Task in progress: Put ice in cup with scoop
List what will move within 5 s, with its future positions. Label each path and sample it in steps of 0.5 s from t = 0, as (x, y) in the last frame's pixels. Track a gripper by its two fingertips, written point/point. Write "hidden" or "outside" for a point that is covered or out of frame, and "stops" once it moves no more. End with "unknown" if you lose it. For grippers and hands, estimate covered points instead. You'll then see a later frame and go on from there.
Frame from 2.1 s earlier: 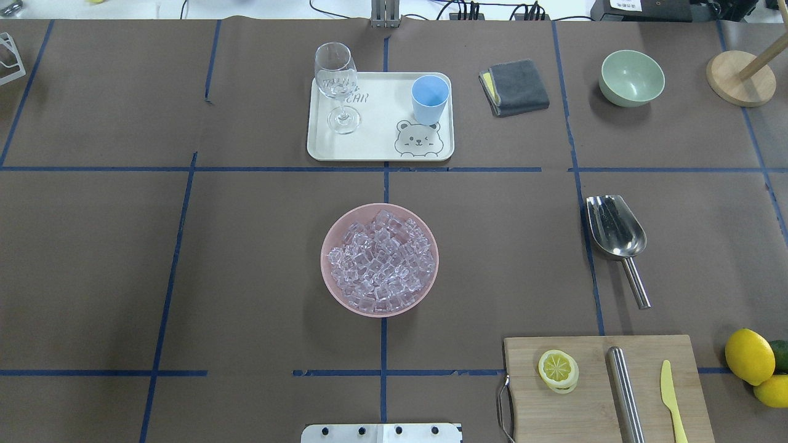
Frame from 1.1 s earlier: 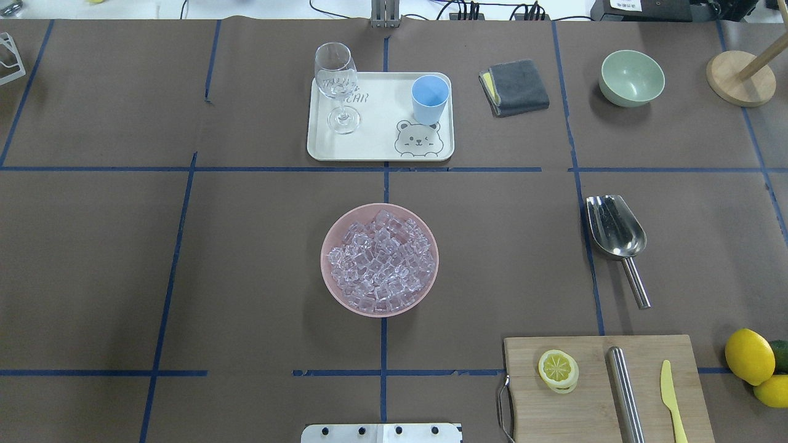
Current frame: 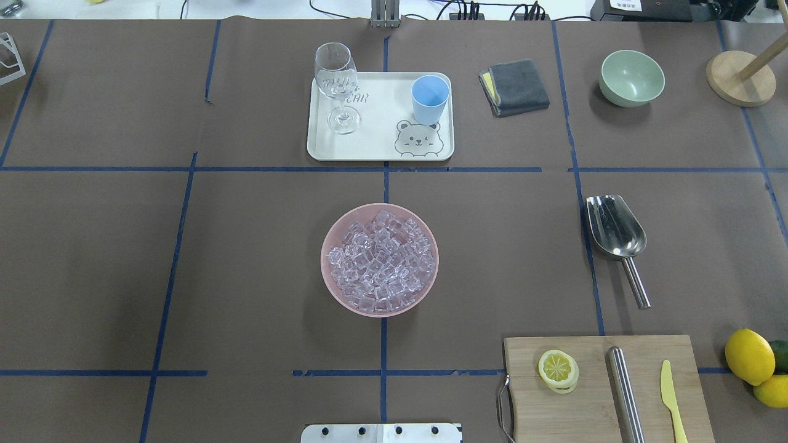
robot's left gripper: outside outside (93, 113)/(109, 154) (219, 156)/(228, 199) (295, 217)/(298, 263) (312, 232)/(313, 278) (320, 242)/(321, 288) (334, 243)/(335, 289) stops
robot's right gripper: outside outside outside outside outside outside outside outside outside (752, 193)/outside (672, 230)/(719, 226)

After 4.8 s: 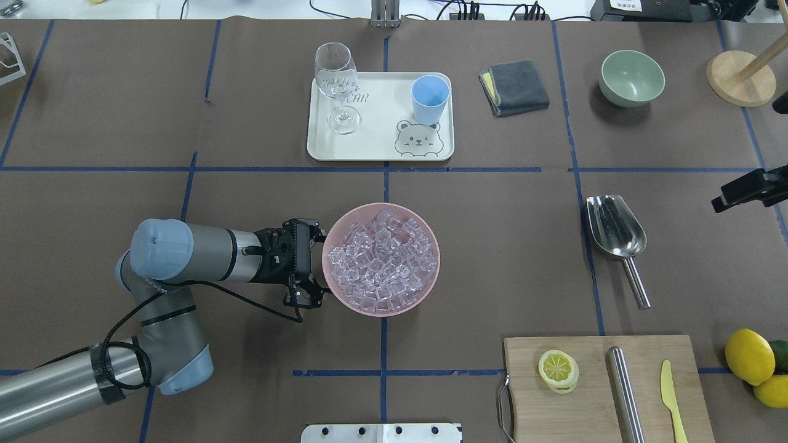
metal ice scoop: (619, 240) (619, 240) (619, 240) (619, 240) (616, 240) (614, 227) (608, 208) (593, 195) (566, 184) (517, 198) (477, 232)
robot's right gripper: (695, 218)/(741, 213) (636, 261)/(683, 259) (618, 291)/(664, 287) (615, 302)/(655, 297) (626, 300)/(637, 299) (625, 288)/(635, 286) (639, 269)/(648, 264) (625, 256)/(632, 248) (618, 244)/(627, 236) (566, 250)/(575, 240) (542, 287)/(552, 276)

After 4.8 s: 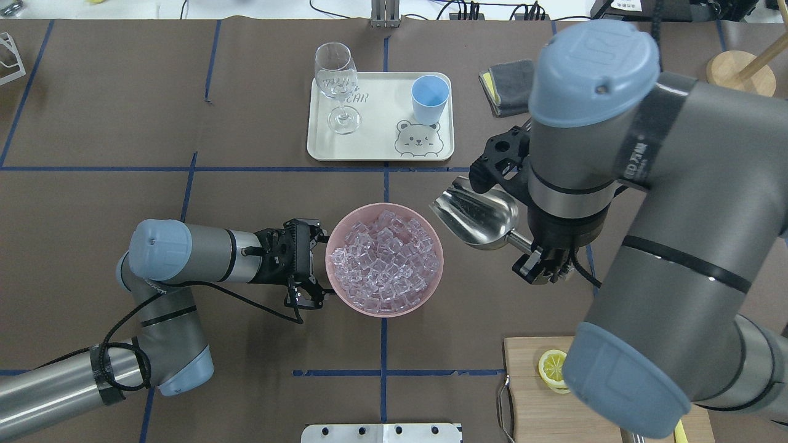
metal ice scoop: (485, 223) (461, 250) (443, 269) hidden hidden hidden hidden hidden hidden (418, 279) (420, 274)
robot's right gripper: (550, 275)/(560, 264) (525, 305)/(536, 293) (503, 321)/(514, 309) (482, 329)/(494, 317) (481, 331)/(491, 319) (477, 341)/(487, 329) (472, 338)/(482, 326) (470, 324)/(478, 313) (477, 320)/(485, 309) (493, 321)/(500, 311) (488, 318)/(495, 308)

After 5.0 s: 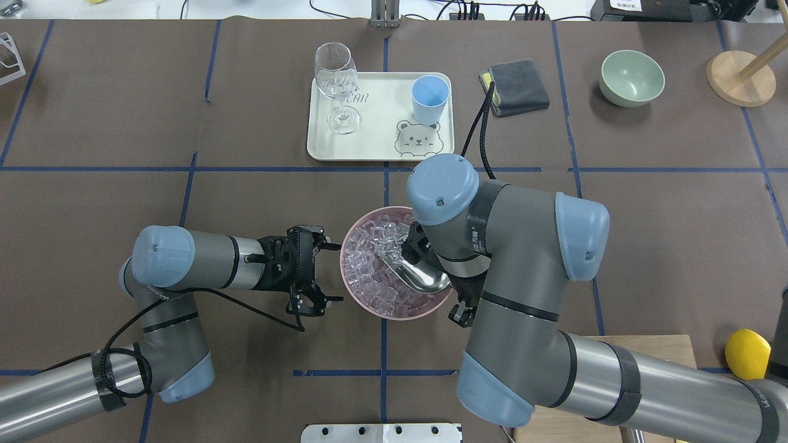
metal ice scoop: (420, 274) (429, 258) (438, 242) (455, 208) (457, 147) (456, 94) (459, 90) (461, 94) hidden hidden (467, 105)
robot's right gripper: (488, 318)/(495, 308) (486, 318)/(493, 308) (489, 311)/(497, 301) (508, 277)/(518, 268) (499, 218)/(511, 212) (485, 162)/(497, 158) (489, 154)/(500, 149) (488, 153)/(499, 149) (490, 152)/(502, 147) (501, 155)/(513, 150) (501, 145)/(512, 139)

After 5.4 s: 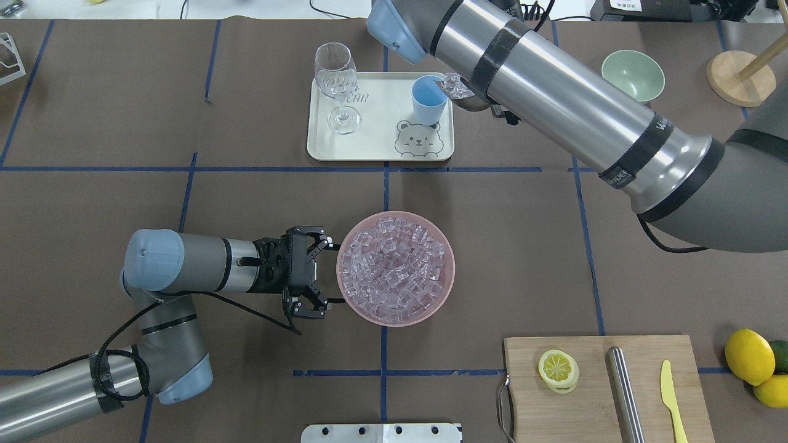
metal ice scoop: (473, 95) (471, 96) (470, 97) (470, 94) (506, 85) (607, 95) (652, 148) (640, 200) (629, 228) (622, 238) (615, 242)
robot's right gripper: (513, 128)/(524, 123) (514, 125)/(525, 119) (512, 127)/(523, 121) (510, 126)/(521, 120) (550, 122)/(561, 117) (631, 171)/(645, 169) (661, 235)/(676, 235) (648, 278)/(661, 277) (640, 302)/(652, 301) (629, 305)/(641, 305) (623, 306)/(635, 306)

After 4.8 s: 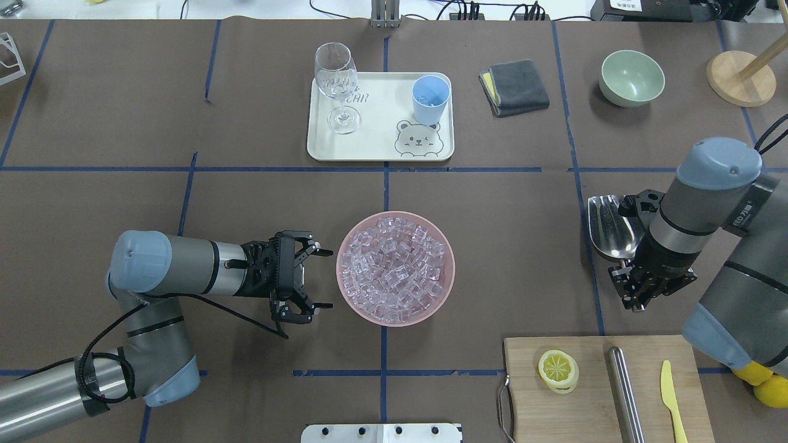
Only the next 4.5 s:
robot's left gripper: (333, 255)/(332, 304) (333, 256)/(332, 304) (332, 255)/(331, 304) (332, 252)/(331, 301) (301, 233)/(299, 280) (246, 188)/(246, 232) (202, 156)/(209, 197) (146, 97)/(163, 140) (82, 75)/(108, 115) outside/(25, 87)
robot's right gripper: (625, 306)/(636, 306) (621, 307)/(632, 306) (605, 303)/(640, 301) (608, 247)/(658, 245) (705, 173)/(755, 162) outside outside outside stops

